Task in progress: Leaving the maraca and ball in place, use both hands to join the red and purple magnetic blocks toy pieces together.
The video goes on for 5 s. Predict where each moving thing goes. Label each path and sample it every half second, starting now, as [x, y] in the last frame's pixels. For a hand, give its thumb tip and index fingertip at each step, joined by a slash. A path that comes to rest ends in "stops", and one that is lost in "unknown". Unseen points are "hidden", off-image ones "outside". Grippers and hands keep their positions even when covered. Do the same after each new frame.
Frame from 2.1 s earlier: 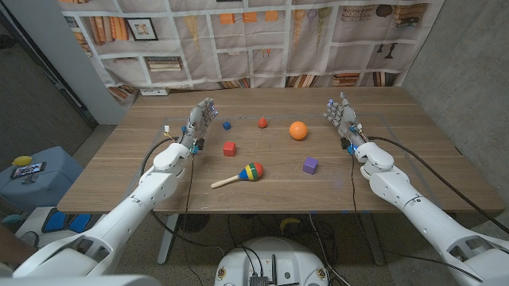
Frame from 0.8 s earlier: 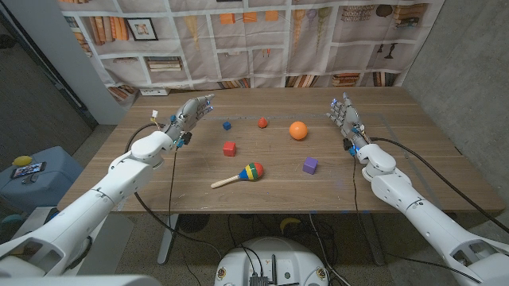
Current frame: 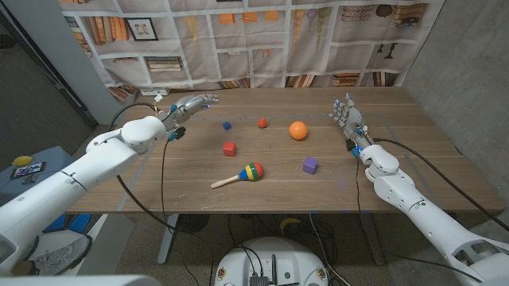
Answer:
left robot hand: [215, 99]/[218, 96] [220, 109]/[219, 101] [218, 117]/[216, 105] [218, 125]/[218, 110] [218, 133]/[220, 114] [221, 138]/[224, 119] [224, 143]/[227, 126] [226, 147]/[227, 131] [228, 151]/[228, 135] [230, 156]/[230, 137] [230, 157]/[230, 139]
right robot hand: [348, 94]/[336, 101] [348, 93]/[338, 99] [348, 93]/[339, 99] [350, 95]/[340, 101] [352, 96]/[341, 102] [355, 97]/[344, 103] [357, 98]/[346, 103] [359, 98]/[348, 104] [359, 100]/[348, 105] stops

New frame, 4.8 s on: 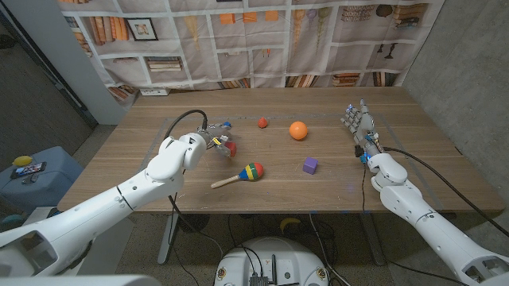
red magnetic block: [229, 149] [229, 149] [229, 149] [231, 149] [231, 148] [233, 142] [235, 137] [239, 133] [242, 129] [246, 124] [249, 120]
left robot hand: [231, 157]/[231, 138] [228, 156]/[230, 139] [227, 154]/[230, 141] [227, 155]/[231, 141] [229, 153]/[231, 140] [231, 148]/[232, 134] [233, 143]/[233, 129] [237, 139]/[235, 126] [240, 134]/[237, 123] [245, 130]/[241, 119] [249, 126]/[242, 114]
right robot hand: [363, 100]/[351, 106] [363, 100]/[351, 106] [363, 100]/[351, 106] [363, 100]/[351, 106] [362, 100]/[351, 106] [362, 99]/[351, 105] [362, 98]/[350, 104] [357, 99]/[348, 105] [351, 102]/[346, 106] [343, 108]/[345, 108] [336, 115]/[341, 109]

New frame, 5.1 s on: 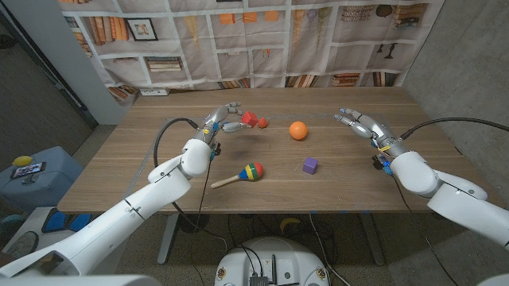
red magnetic block: [249, 119] [250, 115] [250, 110] [249, 108] [252, 108] stops
left robot hand: [250, 126]/[243, 114] [251, 122]/[243, 110] [251, 117]/[243, 106] [252, 115]/[243, 106] [254, 115]/[245, 106] stops
right robot hand: [334, 116]/[340, 110] [327, 126]/[335, 113] [324, 137]/[330, 118] [321, 145]/[327, 125] [319, 152]/[325, 132] [316, 158]/[323, 138] [313, 161]/[320, 143] [308, 163]/[316, 147] [307, 166]/[314, 150] [306, 168]/[314, 153] [306, 170]/[314, 155]

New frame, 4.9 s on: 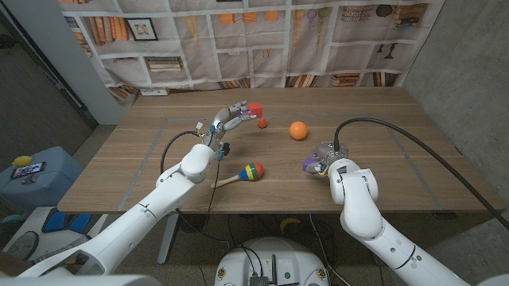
red magnetic block: [254, 110] [255, 111] [256, 111] [257, 112] [258, 113] [261, 114] [263, 116] [266, 116] [270, 115] [273, 114] [275, 113]
purple magnetic block: [310, 165] [310, 165] [310, 164] [310, 162] [310, 159] [312, 153] [314, 146] [315, 139] [315, 130] [314, 122] [310, 116]
left robot hand: [257, 116]/[249, 109] [257, 117]/[249, 109] [258, 117]/[250, 110] [258, 118]/[250, 111] [259, 119]/[251, 111] [262, 119]/[254, 112] [265, 120]/[257, 112] [267, 121]/[260, 113] [270, 120]/[263, 113] [274, 119]/[267, 112] [276, 118]/[270, 111]
right robot hand: [306, 170]/[313, 155] [306, 170]/[314, 156] [307, 169]/[314, 156] [307, 167]/[315, 154] [308, 163]/[316, 150] [310, 158]/[318, 145] [312, 151]/[321, 139] [314, 143]/[323, 133] [314, 134]/[323, 126] [312, 126]/[321, 118] [309, 121]/[318, 113]

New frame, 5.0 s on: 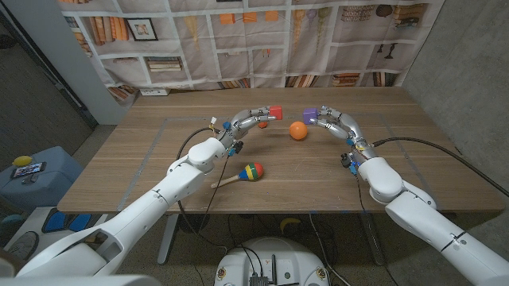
purple magnetic block: [310, 116] [306, 114] [302, 112] [300, 111] stops
right robot hand: [309, 121]/[318, 113] [305, 118]/[314, 111] [301, 116]/[310, 109] [299, 115]/[307, 109] stops

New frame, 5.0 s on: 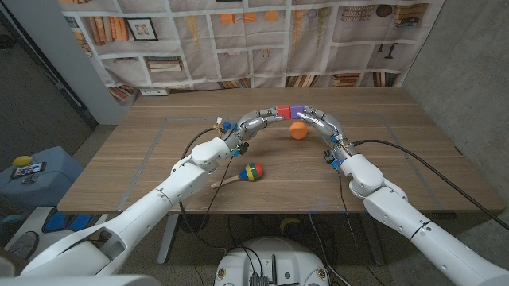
red magnetic block: [283, 112] [284, 112] [285, 113] [285, 113] [286, 114] [286, 114] [289, 114] [293, 118] [296, 122] [299, 126] [301, 130]
purple magnetic block: [297, 112] [298, 112] [299, 113] [299, 113] [299, 114] [300, 114] [303, 114] [306, 115] [309, 118] [311, 120] [313, 122]
left robot hand: [283, 118]/[278, 111] [284, 117]/[278, 111] [283, 117]/[279, 112] [283, 118]/[279, 112] [281, 118]/[278, 111] [276, 116]/[277, 109] [267, 112]/[268, 105] [258, 108]/[258, 103] [246, 105]/[247, 102] [235, 102]/[236, 99] [224, 98]/[226, 96]
right robot hand: [297, 114]/[305, 109] [297, 114]/[305, 109] [298, 115]/[306, 109] [299, 115]/[306, 110] [299, 115]/[306, 110] [300, 115]/[307, 110] [302, 114]/[310, 110] [306, 118]/[313, 112] [309, 121]/[317, 114] [311, 124]/[319, 116] [312, 126]/[319, 118]

